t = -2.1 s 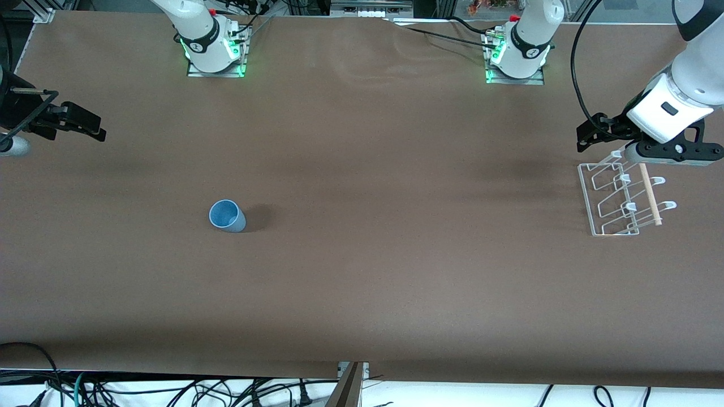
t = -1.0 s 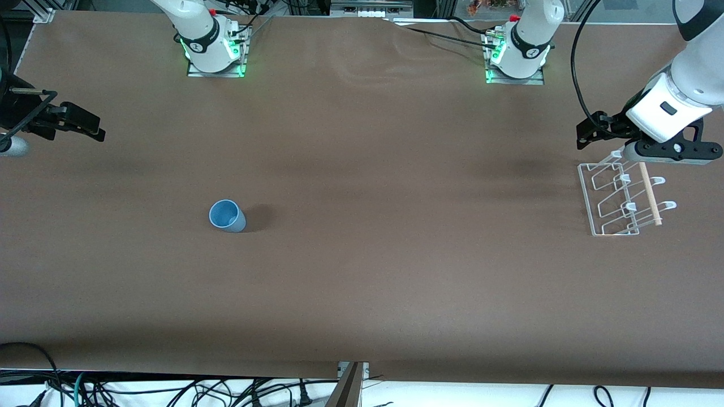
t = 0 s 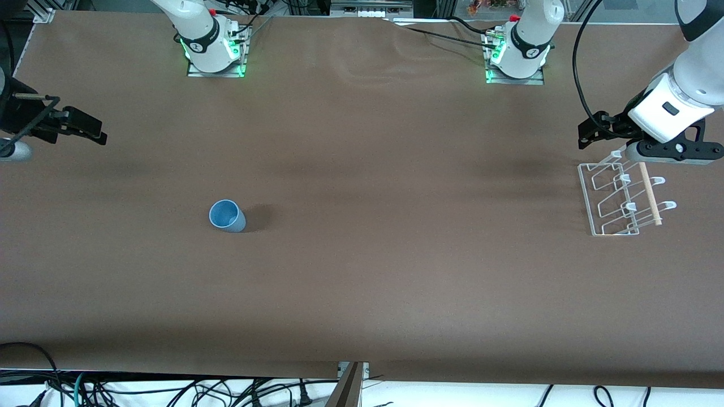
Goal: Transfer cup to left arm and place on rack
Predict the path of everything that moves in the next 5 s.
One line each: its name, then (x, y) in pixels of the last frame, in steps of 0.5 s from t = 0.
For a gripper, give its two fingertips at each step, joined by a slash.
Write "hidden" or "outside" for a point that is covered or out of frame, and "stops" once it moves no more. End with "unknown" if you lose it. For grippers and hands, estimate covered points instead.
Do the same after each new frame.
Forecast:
blue plastic cup: (227, 216) (227, 216) (227, 216) (227, 216) (227, 216) (227, 216) (228, 214) (241, 214) (267, 215) (292, 216) (326, 210)
robot's left gripper: (581, 145)/(625, 148) (581, 145)/(625, 147) (581, 145)/(625, 147) (581, 145)/(625, 147) (581, 145)/(625, 147) (581, 145)/(625, 147) (581, 145)/(625, 147) (581, 145)/(625, 147) (581, 145)/(625, 147) (580, 145)/(624, 147) (548, 147)/(587, 158)
robot's right gripper: (57, 138)/(102, 140) (81, 161)/(123, 162) (124, 186)/(163, 185) (154, 205)/(190, 203) (180, 208)/(212, 207) (190, 206)/(220, 205) (194, 210)/(221, 210) (207, 213)/(211, 213) (215, 219)/(216, 219) (259, 219)/(261, 219) (323, 209)/(325, 209)

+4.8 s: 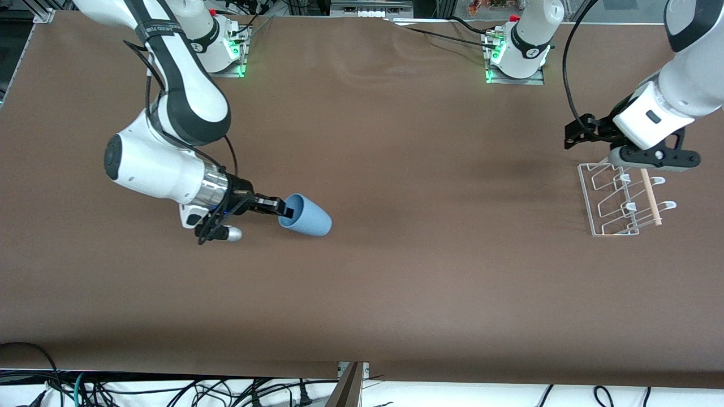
blue plastic cup: (305, 216) (346, 204) (386, 192) (425, 181) (428, 179) (428, 178) (428, 181) (431, 181) (459, 182) (509, 179) (574, 159)
robot's left gripper: (567, 145)/(609, 149) (536, 152)/(571, 173) (502, 155)/(522, 191) (456, 157)/(469, 198) (435, 162)/(444, 203) (427, 168)/(433, 201) (429, 169)/(435, 202) (432, 169)/(437, 202) (463, 169)/(468, 201) (514, 165)/(522, 195) (564, 143)/(576, 172)
robot's right gripper: (289, 214)/(291, 214) (356, 205)/(358, 205) (392, 191)/(394, 191) (409, 182)/(410, 182) (413, 180)/(414, 180) (412, 182)/(413, 182) (411, 182)/(414, 182) (371, 197)/(387, 195) (295, 217)/(321, 211) (216, 224)/(251, 219) (127, 199)/(169, 198)

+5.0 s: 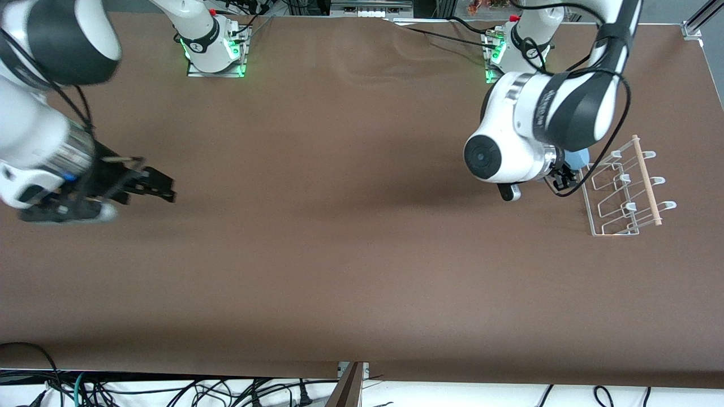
blue plastic cup: (572, 159) (608, 154) (629, 154) (646, 154) (650, 158) (648, 162) hidden hidden hidden hidden hidden
robot's left gripper: (562, 144)/(574, 172) (599, 141)/(618, 167) (625, 137)/(650, 158) (631, 144)/(656, 163) (638, 148)/(662, 167) (636, 152)/(660, 170) (628, 155)/(654, 174) (625, 156)/(655, 177) (610, 164)/(649, 179) (563, 174)/(603, 186) (552, 174)/(595, 184)
robot's right gripper: (133, 201)/(175, 199) (57, 163)/(107, 167) (38, 153)/(89, 156) (24, 151)/(75, 154) (17, 149)/(68, 151) (26, 145)/(75, 145) stops

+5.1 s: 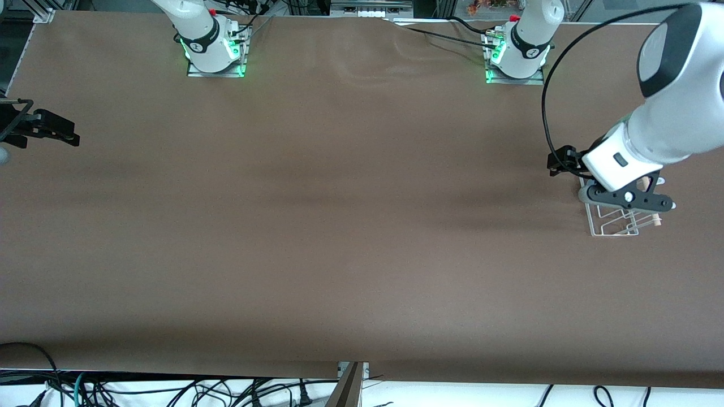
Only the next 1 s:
robot's left gripper: (553, 171)/(597, 179) (585, 170)/(632, 172) (588, 167)/(633, 168)

